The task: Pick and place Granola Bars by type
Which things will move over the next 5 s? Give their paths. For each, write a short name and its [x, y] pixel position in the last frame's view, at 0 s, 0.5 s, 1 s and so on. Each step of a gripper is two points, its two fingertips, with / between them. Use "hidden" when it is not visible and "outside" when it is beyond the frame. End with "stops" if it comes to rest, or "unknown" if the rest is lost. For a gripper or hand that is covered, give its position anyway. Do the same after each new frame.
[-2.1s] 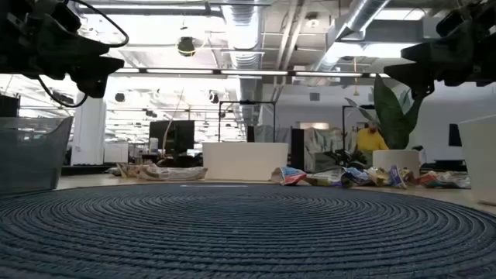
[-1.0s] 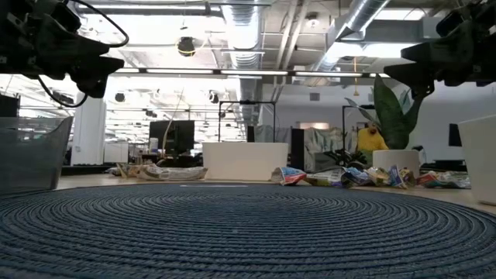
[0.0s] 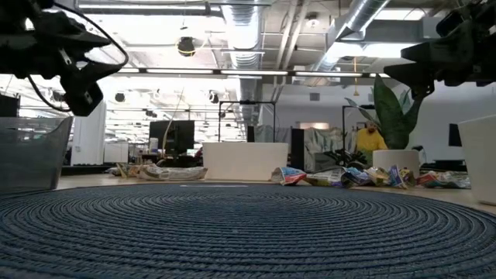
robot's left gripper: [120, 70]/[111, 47] [133, 63]/[131, 42] [138, 26]/[139, 7] [157, 25]/[164, 10] [161, 29]/[167, 15] [161, 32]/[168, 18] [160, 71]/[168, 61] [147, 141]/[153, 139] [154, 167]/[157, 170] [156, 167]/[159, 170] [155, 180]/[157, 182]
robot's right gripper: [399, 58]/[384, 73] [399, 58]/[384, 72] [397, 34]/[383, 57] outside/[390, 16] outside/[393, 20] outside/[397, 2] outside/[347, 11] [346, 56]/[352, 63] [332, 66]/[335, 71] [322, 43]/[325, 55] [315, 36]/[319, 49]

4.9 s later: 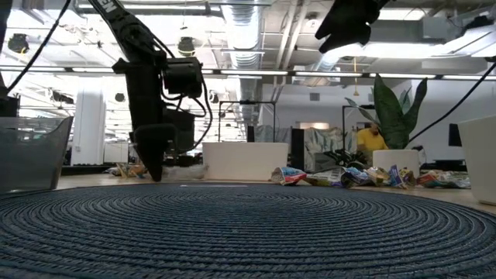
silver-white granola bar: [176, 172] [180, 169] [188, 122] [224, 99] [236, 124] hidden hidden hidden hidden hidden hidden
blue and orange granola bar: [153, 170] [153, 170] [153, 170] [153, 170] [153, 170] [153, 170] [153, 170] [155, 171] [157, 171] [162, 161] [173, 138]
robot's left gripper: [154, 180]/[156, 182] [162, 172]/[162, 173] [178, 125]/[179, 124] [227, 95]/[228, 94] [230, 112]/[233, 110] [181, 126]/[188, 125] [147, 155]/[156, 155] [145, 167]/[152, 167] [148, 167]/[148, 167] [151, 153]/[151, 153] [187, 112]/[187, 112]
robot's right gripper: [317, 38]/[320, 51] [314, 35]/[317, 48] [314, 35]/[317, 48] [310, 30]/[314, 44] stops

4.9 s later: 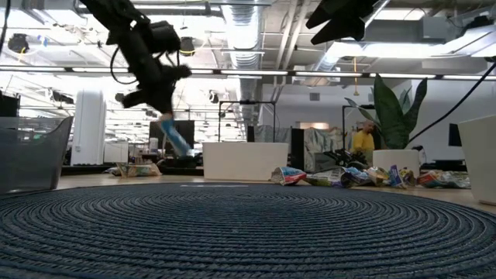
blue and orange granola bar: [174, 135] [172, 151] [171, 166] [171, 173] [171, 173] [168, 166] [198, 110] [225, 98] hidden hidden hidden
robot's left gripper: [174, 120]/[174, 120] [185, 114]/[185, 114] [170, 124]/[179, 119] [157, 162]/[170, 160] [156, 178]/[168, 178] [155, 176]/[157, 176] [197, 111]/[198, 110] [225, 102]/[226, 100] [219, 105]/[227, 96] [136, 134]/[145, 134] [117, 161]/[127, 161]

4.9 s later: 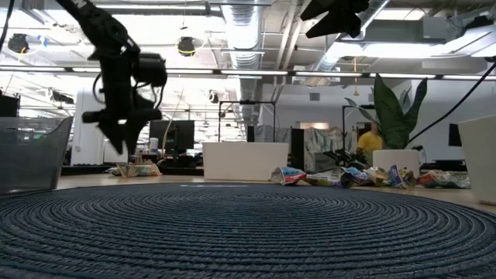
light blue and green granola bar: [139, 170] [139, 170] [146, 167] [179, 131] [212, 96] [235, 82] [228, 101] [199, 175] stops
robot's left gripper: [120, 154]/[130, 155] [120, 170]/[130, 171] [135, 168]/[137, 168] [164, 147]/[164, 147] [218, 87]/[218, 87] [236, 70]/[236, 70] [234, 73]/[238, 68] [232, 75]/[239, 67] [213, 88]/[218, 80] [185, 125]/[182, 123] [186, 147]/[181, 147]
robot's right gripper: [303, 21]/[307, 36] [303, 20]/[307, 36] [302, 20]/[307, 36] [302, 21]/[307, 37] [302, 22]/[307, 37] [302, 22]/[307, 37] [302, 22]/[307, 37] [302, 22]/[307, 37] [310, 26]/[314, 41] [331, 31]/[332, 45] [331, 31]/[332, 46]

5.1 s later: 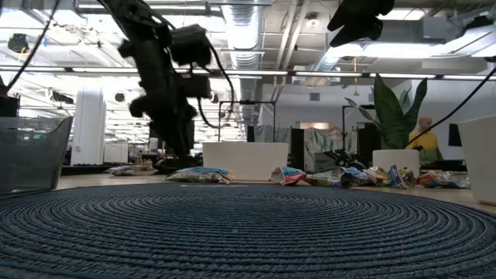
light blue and green granola bar: [199, 175] [201, 175] [208, 150] [218, 146] [228, 141] [234, 139] hidden hidden hidden hidden hidden
robot's left gripper: [188, 155]/[183, 156] [196, 180]/[191, 183] [200, 154]/[200, 154] [239, 91]/[240, 91] [241, 127]/[241, 127] [237, 126]/[243, 126] [244, 70]/[249, 62] [224, 71]/[229, 57] [235, 74]/[241, 60] [231, 73]/[236, 61] [231, 73]/[235, 60]
robot's right gripper: [330, 31]/[332, 46] [329, 30]/[332, 46] [329, 30]/[332, 46] [328, 29]/[331, 45] [327, 28]/[329, 44] [329, 32]/[332, 47] [348, 50]/[351, 62] [370, 81]/[378, 90] [377, 108]/[399, 112] [366, 158]/[391, 159] [367, 169]/[382, 169]

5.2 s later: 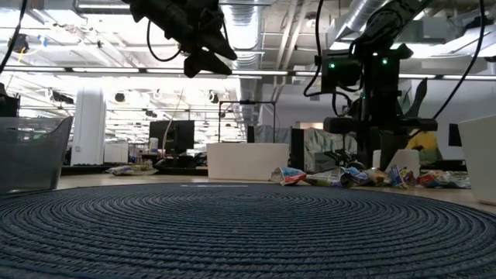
yellow granola bar: [377, 177] [394, 179] [354, 143] [315, 107] [284, 83] [265, 98] [259, 107] hidden hidden hidden hidden
blue and purple granola bar: [401, 177] [420, 177] stops
robot's right gripper: [370, 170]/[381, 170] [383, 179]/[394, 179] [375, 171]/[377, 171] [305, 105]/[306, 105] [281, 84]/[282, 84] [255, 94]/[256, 94] [253, 95]/[262, 100] [301, 81]/[311, 88] [372, 87]/[388, 90] [413, 133]/[438, 132] [401, 156]/[425, 155]

